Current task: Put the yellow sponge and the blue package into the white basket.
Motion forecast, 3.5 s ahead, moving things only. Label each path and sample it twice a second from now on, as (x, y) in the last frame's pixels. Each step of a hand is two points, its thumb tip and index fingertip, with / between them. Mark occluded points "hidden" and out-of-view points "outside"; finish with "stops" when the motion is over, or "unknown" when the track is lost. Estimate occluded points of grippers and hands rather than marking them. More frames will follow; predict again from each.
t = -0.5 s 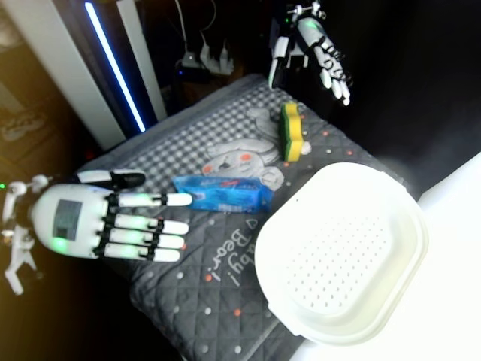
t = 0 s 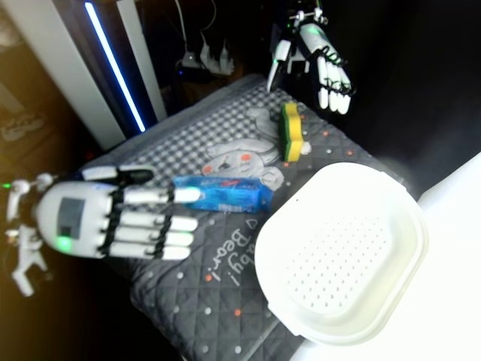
yellow and green sponge: (291, 132) (290, 132) (290, 131) (308, 146) (331, 165) (355, 184) (358, 198) (361, 207)
blue package: (222, 194) (219, 195) (216, 196) (246, 210) (285, 227) (323, 244) (332, 240) (337, 238)
left robot hand: (153, 174)/(201, 194) (175, 180)/(220, 198) (197, 187)/(239, 202) (230, 200)/(271, 217) (265, 216)/(307, 235) (301, 232)/(342, 253) (255, 175)/(317, 206) (227, 141)/(302, 178)
right robot hand: (268, 92)/(324, 108) (273, 107)/(313, 124) (278, 123)/(301, 141) (296, 140)/(320, 162) (317, 156)/(346, 185) (337, 173)/(372, 207) (302, 135)/(371, 156) (280, 113)/(371, 126)

